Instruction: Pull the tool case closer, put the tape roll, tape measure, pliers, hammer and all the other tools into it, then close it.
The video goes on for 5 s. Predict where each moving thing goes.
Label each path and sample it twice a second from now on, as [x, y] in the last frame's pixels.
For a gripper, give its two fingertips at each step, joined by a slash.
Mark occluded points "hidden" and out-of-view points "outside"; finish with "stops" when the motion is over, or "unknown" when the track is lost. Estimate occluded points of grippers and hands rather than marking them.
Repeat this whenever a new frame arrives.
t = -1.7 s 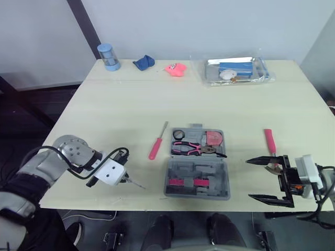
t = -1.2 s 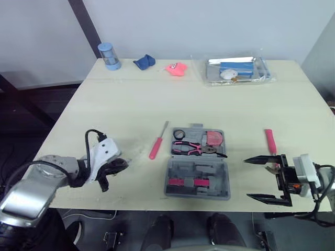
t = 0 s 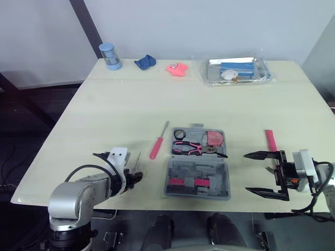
clear tester screwdriver: [135, 169] [135, 169] [135, 169] [133, 169] [132, 169] [151, 164] [176, 157] [181, 163] [188, 163] [193, 164] [194, 164]
left gripper: [129, 170]/[142, 173] [127, 170]/[144, 172] [125, 169]/[145, 171] [128, 169]/[139, 170] [130, 170]/[134, 172] [149, 164]/[152, 167] [175, 155]/[176, 160] [181, 161]/[182, 166] [188, 161]/[188, 166] [194, 162]/[194, 166] [195, 161]/[195, 167]
right gripper: [243, 156]/[245, 188] [243, 156]/[245, 188] [243, 156]/[245, 189] [243, 156]/[245, 188] [243, 156]/[245, 188] [245, 155]/[246, 186] [249, 153]/[247, 183] [251, 154]/[247, 183] [252, 155]/[247, 184] stops

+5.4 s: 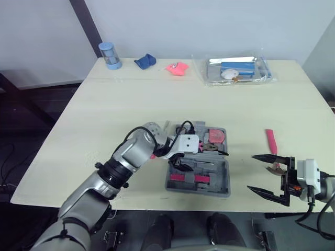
left gripper: [193, 155]/[193, 170] [195, 136]/[195, 154] [195, 146]/[194, 156] [198, 157]/[198, 160] [199, 160]/[198, 163] [198, 160]/[197, 163] [194, 157]/[193, 159] [175, 148]/[177, 152] [127, 150]/[138, 159] [116, 153]/[130, 165] [131, 146]/[142, 164]
right gripper: [251, 156]/[247, 186] [251, 156]/[246, 185] [250, 155]/[244, 184] [250, 155]/[244, 184] [250, 155]/[244, 184] [250, 155]/[244, 184] [251, 153]/[245, 182] [263, 154]/[253, 178] [299, 165]/[282, 180] [318, 171]/[297, 180] [310, 164]/[288, 168]

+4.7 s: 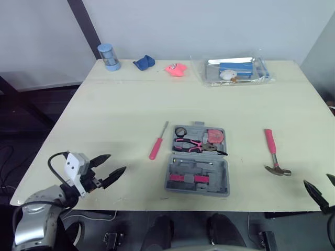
pink-handled hammer: [274, 154] [274, 154] [274, 154] [274, 154] [274, 155] [274, 156] [266, 152] [224, 162] [205, 167] [200, 170] [196, 170]
left gripper: [111, 155]/[126, 167] [144, 140]/[153, 163] [164, 138]/[166, 167] [168, 138]/[168, 169] [172, 138]/[170, 170] [175, 138]/[172, 172] [169, 141]/[164, 172] [153, 142]/[149, 172] [148, 148]/[142, 178] [145, 151]/[140, 181] [144, 152]/[139, 181]
right gripper: [326, 174]/[304, 180] [299, 157]/[277, 161] [280, 160]/[269, 161] [279, 161]/[270, 162] [278, 161]/[272, 163] [277, 162]/[273, 164] [274, 156]/[271, 159] [235, 161]/[233, 166] [216, 164]/[216, 169] [210, 167]/[210, 171] [206, 168]/[206, 172]

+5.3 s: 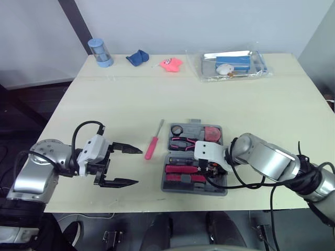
left gripper: [143, 152]/[139, 181] [146, 149]/[141, 179] [146, 152]/[142, 183] [140, 155]/[138, 184] [117, 160]/[125, 179] [95, 165]/[112, 175] [102, 150]/[121, 155] [133, 137]/[152, 141] [148, 137]/[168, 139] [152, 136]/[171, 140] [159, 136]/[163, 137]
right gripper: [204, 168]/[204, 172] [199, 164]/[197, 170] [190, 163]/[190, 166] [198, 163]/[197, 166] [255, 172]/[244, 176] [311, 180]/[292, 186] [304, 164]/[286, 176] [264, 142]/[254, 164] [250, 137]/[243, 163] [249, 138]/[241, 165] [249, 138]/[241, 166]

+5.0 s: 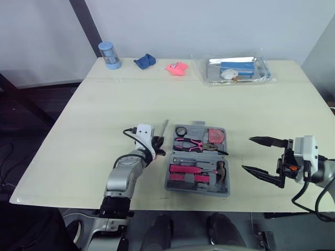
pink-handled screwdriver: [160, 140] [154, 143] [152, 147] [156, 154] [170, 166] [184, 178] [193, 186] [195, 187] stops
left gripper: [159, 136]/[163, 137] [154, 139]/[159, 140] [151, 143]/[155, 147] [156, 151]/[159, 156] [170, 163]/[172, 168] [185, 175]/[186, 180] [195, 183]/[195, 188] [197, 185]/[197, 190] [199, 185]/[198, 190] [198, 181]/[198, 192] [198, 171]/[197, 183]
right gripper: [249, 138]/[241, 166] [247, 139]/[241, 167] [244, 140]/[240, 168] [245, 144]/[242, 173] [250, 153]/[247, 183] [255, 162]/[253, 192] [257, 168]/[256, 199] [257, 168]/[256, 199] [257, 168]/[256, 200] [258, 167]/[256, 198] [254, 164]/[252, 195]

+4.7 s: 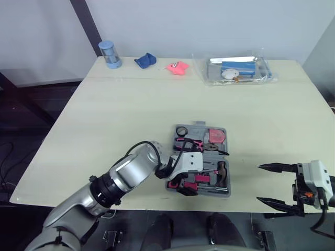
pink-handled screwdriver: [197, 187] [197, 187] [197, 187] [197, 187] [197, 188] [197, 188] [197, 188] [197, 188] [197, 188] [197, 188] [197, 194]
left gripper: [198, 178]/[198, 194] [198, 166]/[196, 175] [195, 181]/[194, 184] [194, 184]/[194, 187] [196, 185]/[195, 188] [178, 165]/[178, 168] [164, 150]/[164, 152] [166, 151]/[165, 154] [171, 153]/[170, 155] [174, 153]/[173, 155] [174, 158]/[173, 160]
right gripper: [258, 166]/[256, 197] [252, 163]/[249, 193] [250, 160]/[248, 190] [250, 160]/[247, 189] [248, 158]/[244, 187] [241, 157]/[238, 172] [233, 158]/[232, 162] [225, 159]/[226, 161] [222, 157]/[223, 159] [222, 158]/[223, 160] [222, 162]/[223, 164]

